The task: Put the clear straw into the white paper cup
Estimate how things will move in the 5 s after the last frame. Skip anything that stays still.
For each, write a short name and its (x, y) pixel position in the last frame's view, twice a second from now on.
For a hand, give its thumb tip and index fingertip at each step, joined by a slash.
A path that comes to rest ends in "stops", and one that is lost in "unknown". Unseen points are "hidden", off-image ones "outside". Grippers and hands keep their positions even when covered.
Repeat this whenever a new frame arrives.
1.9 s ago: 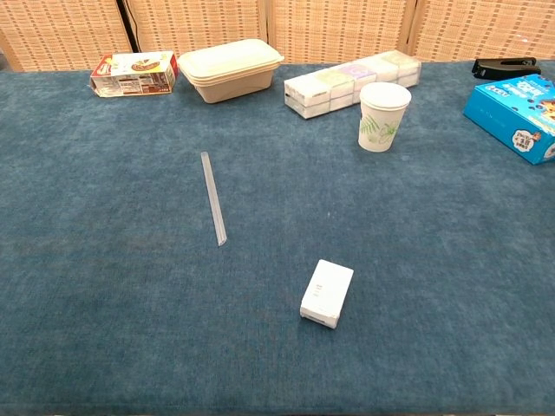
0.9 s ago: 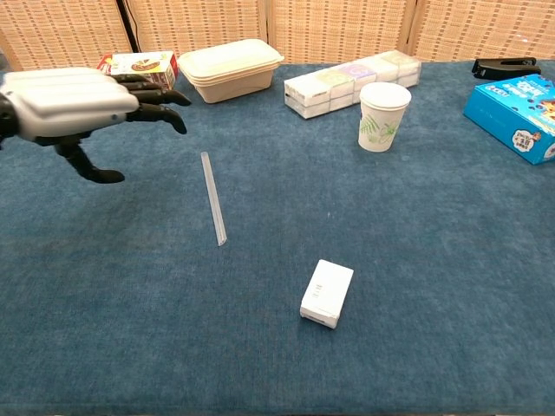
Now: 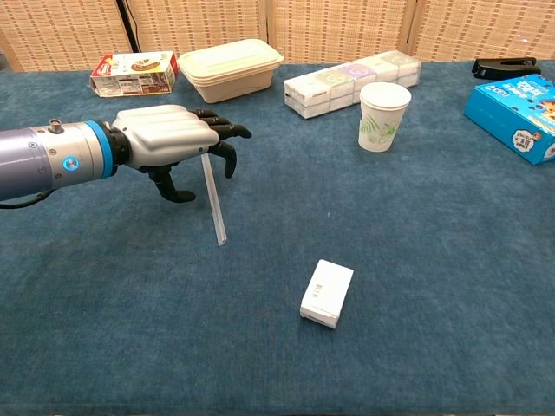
clear straw: (213, 198) (213, 198) (215, 199) (222, 201) (251, 204) (325, 209) (373, 218) (385, 218) (389, 214) stops
left robot hand: (193, 197)/(228, 176) (199, 198)/(227, 181) (205, 198)/(222, 186) (213, 197)/(222, 189) (238, 198)/(247, 188) (305, 202)/(313, 191) (362, 205)/(390, 154) (327, 165)/(378, 74) (176, 96)/(222, 6) outside outside

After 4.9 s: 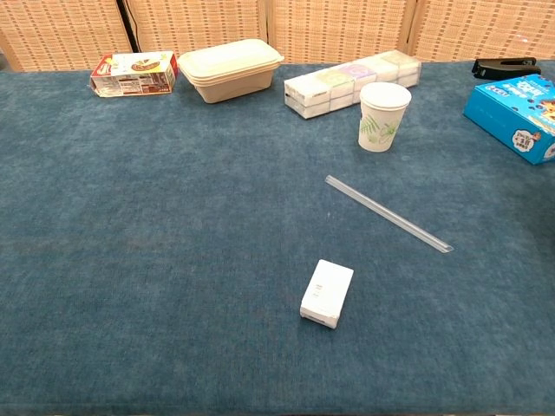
right robot hand: outside (482, 147)/(476, 79) (439, 170)/(438, 115) (400, 185)/(403, 135) (378, 198)/(385, 158) (388, 202)/(396, 164) (382, 208)/(392, 171) (381, 215)/(391, 180) (382, 215)/(391, 187) (385, 209)/(391, 190) (386, 208)/(390, 193)

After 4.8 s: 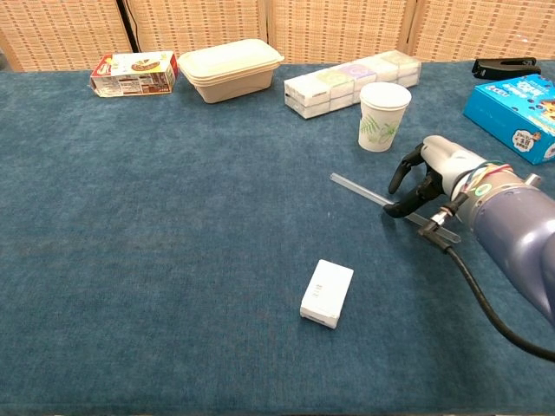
clear straw: (395, 209) (396, 207) (395, 200) (406, 177) (434, 106) (460, 11) (406, 0) (345, 8) (339, 26) (347, 40) (358, 54)
right robot hand: (386, 208)/(391, 192) (386, 207)/(388, 195) (390, 205)/(390, 196) (403, 181)/(402, 172) (436, 109)/(435, 101) (461, 14)/(460, 5) (401, 0)/(401, 0) (343, 9)/(343, 1) (338, 27)/(338, 19) (347, 41)/(348, 33) (360, 49)/(359, 40)

